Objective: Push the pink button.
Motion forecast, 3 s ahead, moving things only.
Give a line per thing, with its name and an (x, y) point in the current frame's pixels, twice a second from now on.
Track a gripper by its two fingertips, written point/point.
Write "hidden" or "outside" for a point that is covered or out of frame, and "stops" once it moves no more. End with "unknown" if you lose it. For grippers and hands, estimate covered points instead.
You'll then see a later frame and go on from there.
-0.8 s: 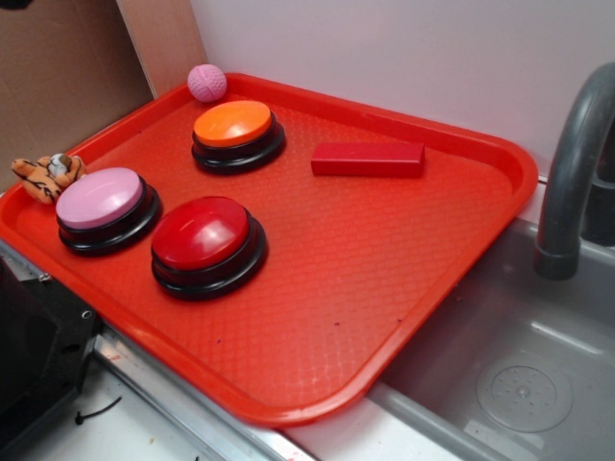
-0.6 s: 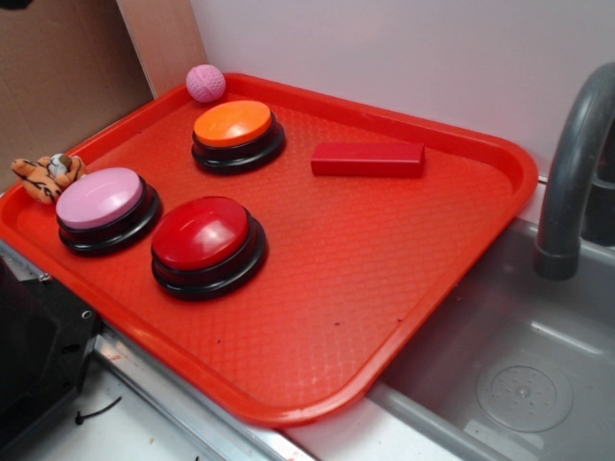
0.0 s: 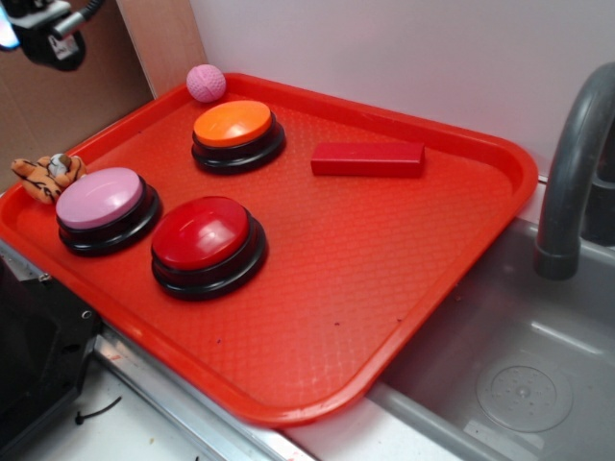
robot's right gripper: (19, 45)/(69, 59) (36, 117)/(103, 118) (70, 161)/(139, 155) (86, 181)/(155, 168) (61, 168)/(135, 161) (37, 131)/(111, 123) (3, 99)/(81, 88)

